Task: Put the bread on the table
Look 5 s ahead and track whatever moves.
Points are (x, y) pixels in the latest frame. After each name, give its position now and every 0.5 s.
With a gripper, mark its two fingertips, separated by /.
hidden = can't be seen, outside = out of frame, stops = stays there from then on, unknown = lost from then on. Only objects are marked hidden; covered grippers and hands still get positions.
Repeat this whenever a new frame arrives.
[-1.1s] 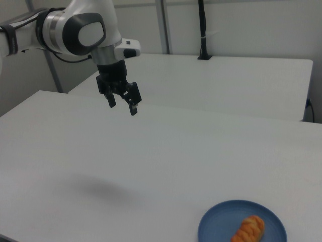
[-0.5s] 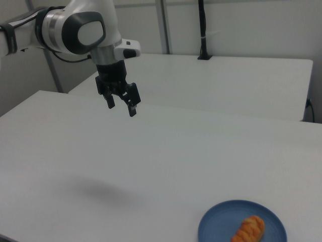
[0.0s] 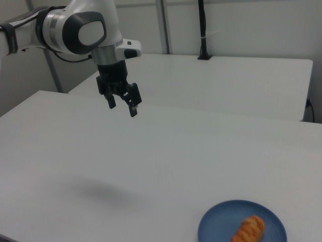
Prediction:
braided bread loaf: (248, 234) (248, 234) (248, 234) (248, 234) (248, 234) (248, 234) (248, 234) (248, 234) (247, 234) (248, 229) (249, 221)
gripper: (134, 115)/(114, 108) (137, 115)/(118, 108) (160, 124)/(139, 116) (204, 150)/(177, 142) (234, 191)/(204, 181) (255, 219)/(224, 207) (261, 233)/(230, 221) (261, 238)/(233, 227) (253, 239)/(242, 234) (250, 238)/(246, 237) (251, 225)/(248, 224)

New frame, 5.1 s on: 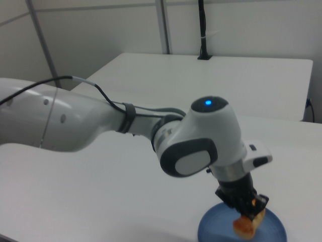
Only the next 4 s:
braided bread loaf: (250, 219) (247, 193) (245, 166) (247, 158) (250, 162) (254, 165) stops
gripper: (251, 221)/(248, 220) (253, 185)/(250, 184) (247, 157)/(244, 156) (253, 160)/(250, 160) (256, 164)/(251, 164) (265, 166)/(247, 164) (267, 158)/(244, 156) (246, 138)/(223, 132) (196, 121)/(176, 112)

